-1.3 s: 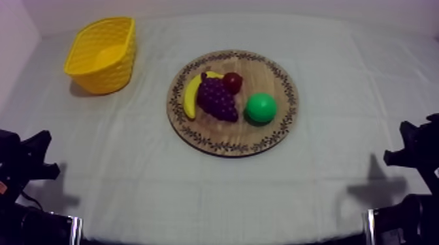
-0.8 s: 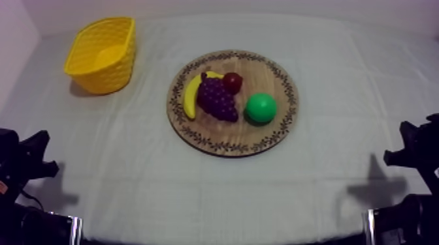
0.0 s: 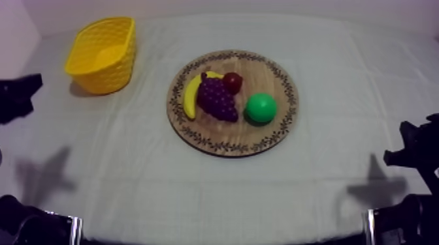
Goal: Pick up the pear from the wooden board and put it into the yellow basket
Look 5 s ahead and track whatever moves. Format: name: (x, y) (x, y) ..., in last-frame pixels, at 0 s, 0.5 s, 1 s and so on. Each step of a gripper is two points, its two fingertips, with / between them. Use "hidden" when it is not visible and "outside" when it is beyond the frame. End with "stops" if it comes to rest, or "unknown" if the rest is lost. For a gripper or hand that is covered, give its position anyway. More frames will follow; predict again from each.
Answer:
green ball-shaped toy fruit: (261, 108) (261, 108) (261, 108) (261, 108) (261, 108) (261, 108) (261, 108) (267, 109) (261, 93) (206, 39) (129, 18)
robot's left gripper: (43, 83)/(43, 83) (95, 26)/(95, 26) (186, 55)/(186, 55) (221, 82)/(222, 82) (200, 78)/(251, 92) (212, 81)/(255, 92) (228, 90)/(268, 101) (244, 100)/(281, 110) (247, 103)/(277, 112) (200, 35)/(234, 38) (104, 21)/(134, 17)

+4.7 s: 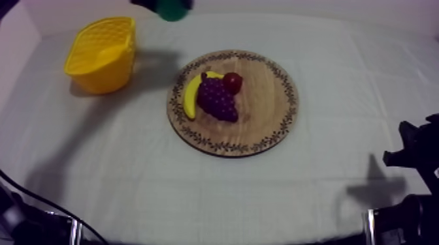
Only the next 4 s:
green ball-shaped toy fruit: (171, 8) (100, 25) (101, 45) (108, 59) stops
robot's left gripper: (156, 17)/(188, 16) (89, 35)/(116, 30) (89, 55)/(114, 50) (92, 62)/(120, 57) (99, 49)/(106, 48) (64, 51)/(64, 51) (26, 97)/(26, 97) (22, 126)/(22, 126) (36, 131)/(38, 130)

